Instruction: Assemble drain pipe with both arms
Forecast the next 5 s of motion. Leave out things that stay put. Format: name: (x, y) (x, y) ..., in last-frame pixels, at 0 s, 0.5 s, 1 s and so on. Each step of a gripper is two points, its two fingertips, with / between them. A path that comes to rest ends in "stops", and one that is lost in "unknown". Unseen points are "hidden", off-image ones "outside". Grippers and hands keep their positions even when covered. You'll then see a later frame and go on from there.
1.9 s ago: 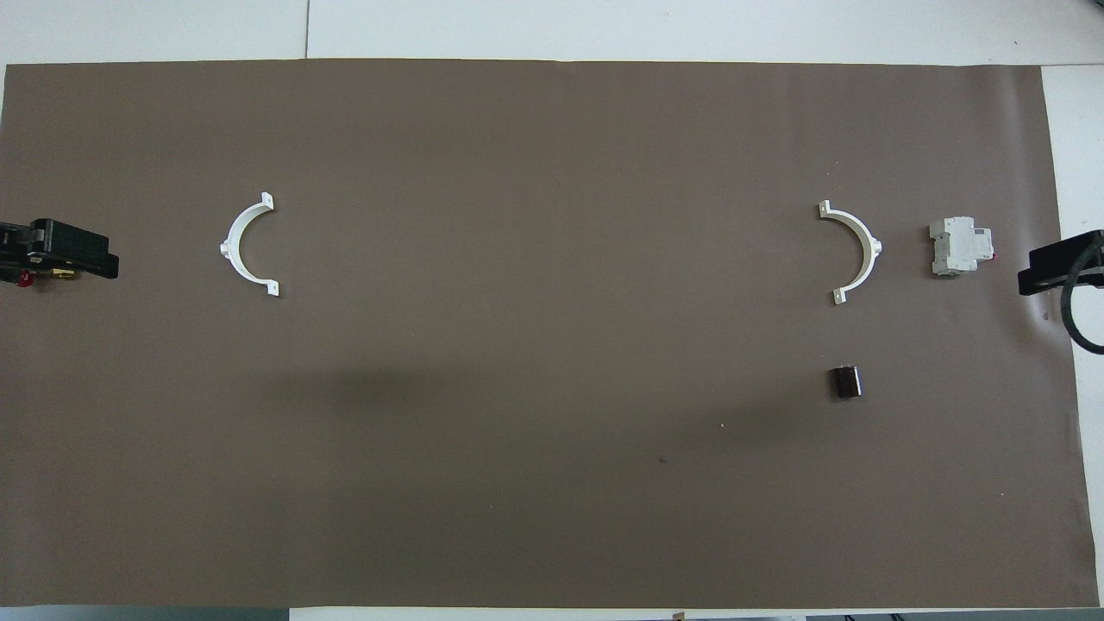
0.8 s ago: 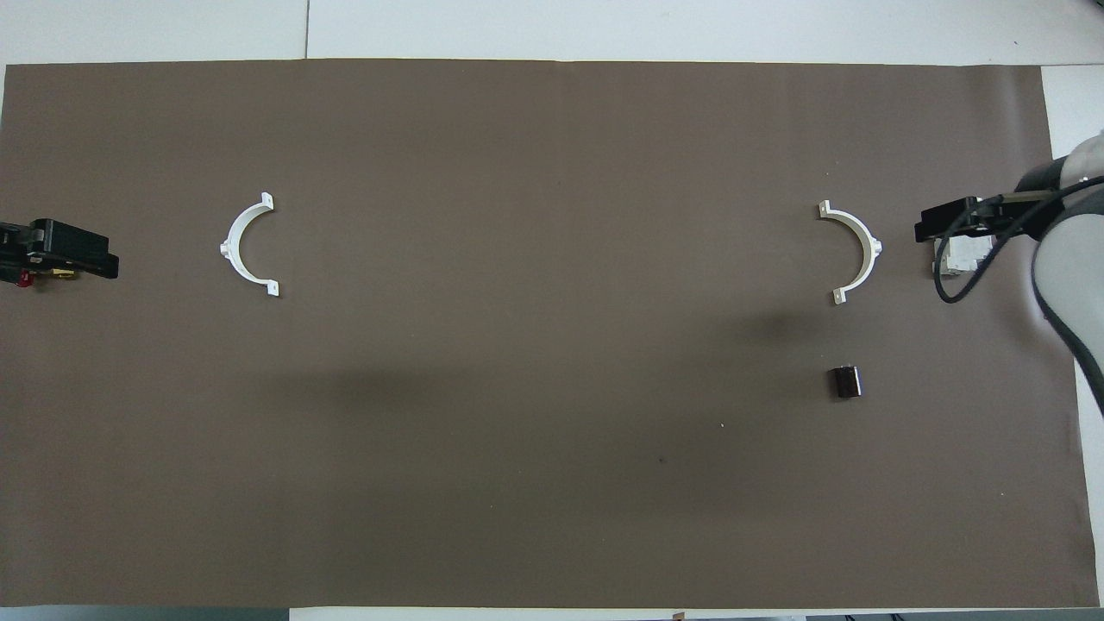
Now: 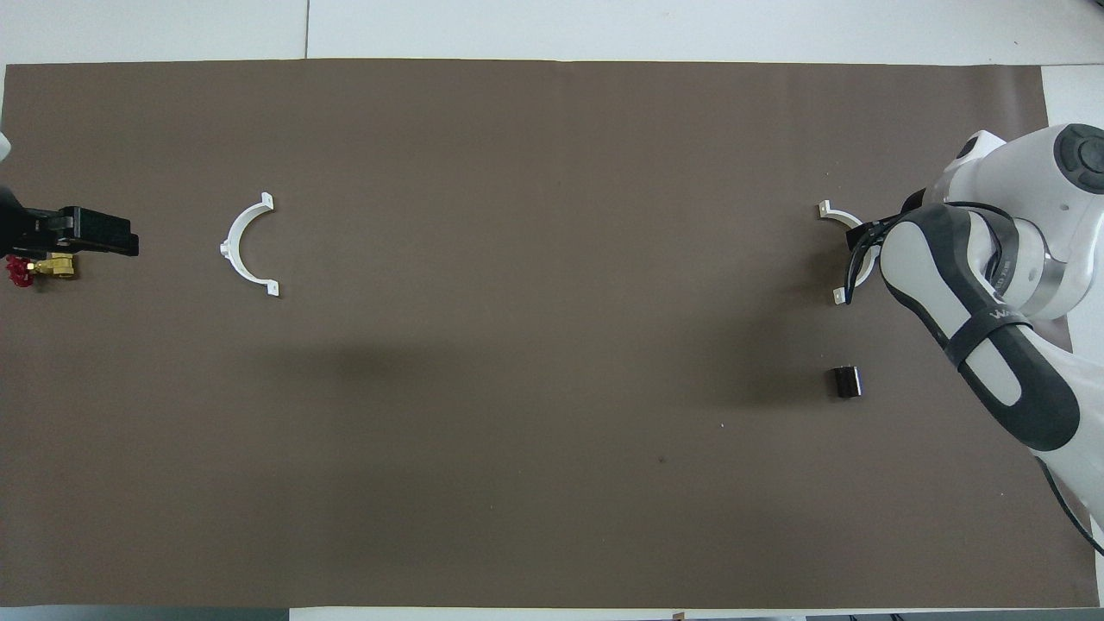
white half-ring pipe clamp: (248, 245) (248, 245) (248, 245) (248, 245) (245, 243) (242, 242) (253, 230) (363, 230) (452, 256) (501, 271) (523, 286)
white half-ring pipe clamp: (852, 252) (852, 252) (818, 232) (603, 253) (593, 270) (584, 287) stops
robot's left gripper: (127, 243)/(39, 248) (190, 223)/(116, 226) (232, 222)/(171, 225) (247, 236)/(192, 239) (231, 247)/(213, 249) (218, 238)/(205, 239) (226, 223)/(212, 224) (351, 235)/(337, 237) (460, 264)/(447, 266) (494, 275)/(480, 276) (508, 285)/(495, 286)
robot's right gripper: (900, 234)/(854, 242) (876, 245)/(859, 248) (839, 223)/(827, 225) (605, 262)/(592, 262) (621, 269)/(609, 271) (618, 274)/(599, 277) (717, 226)/(648, 228) (1043, 291)/(948, 272) (1038, 305)/(950, 289) (1067, 297)/(973, 291) (1070, 295)/(977, 290)

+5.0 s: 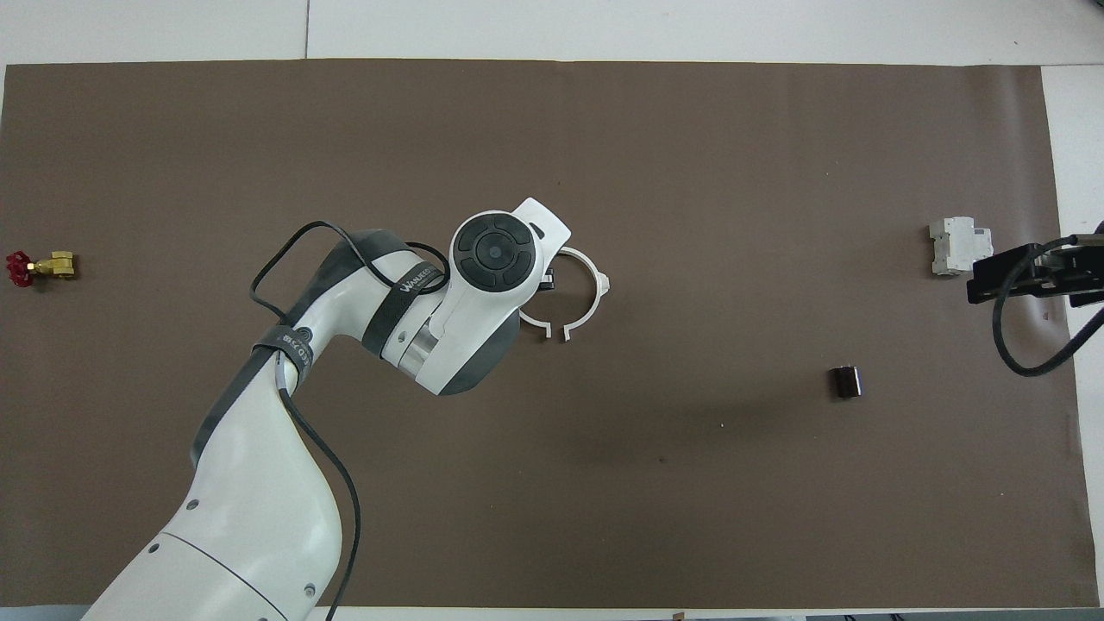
robot's left gripper: (508, 285)/(495, 286) (510, 286)/(498, 287) (519, 292)/(506, 293) (523, 295)/(510, 296) (520, 288)/(508, 289) (519, 290)/(507, 291) (522, 292)/(509, 293) (522, 292)/(509, 293) (523, 293)/(511, 294) (525, 291)/(513, 292) (539, 283)/(506, 287)

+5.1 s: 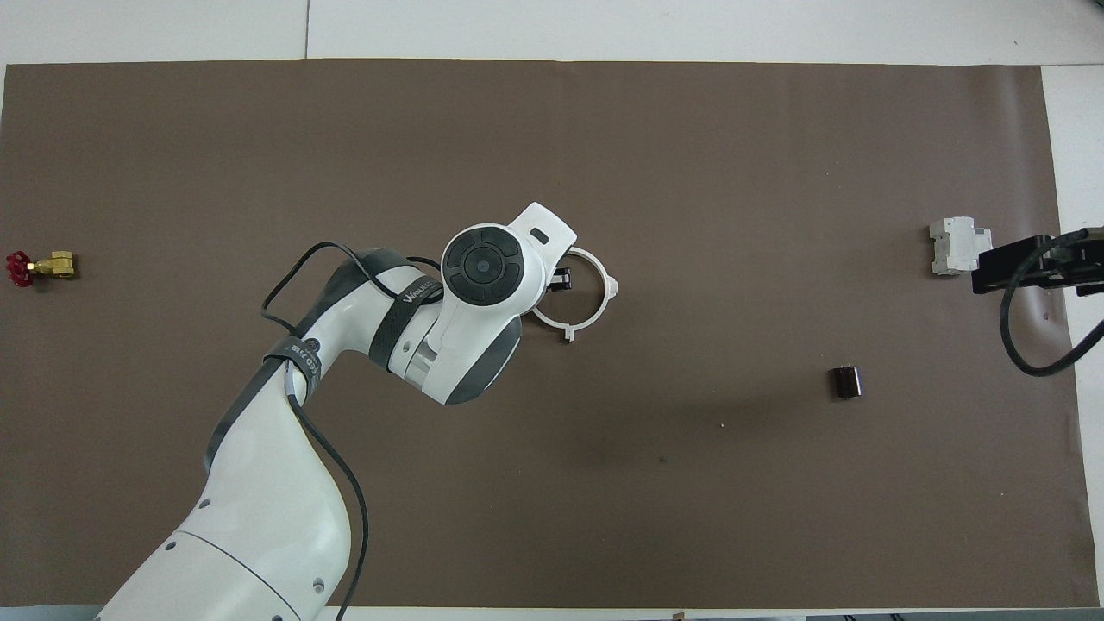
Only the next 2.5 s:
robot's left gripper: (544, 282)/(500, 287) (490, 250)/(428, 264) (326, 249)/(256, 262) (174, 258)/(94, 270) (106, 245)/(13, 259) (91, 254)/outside

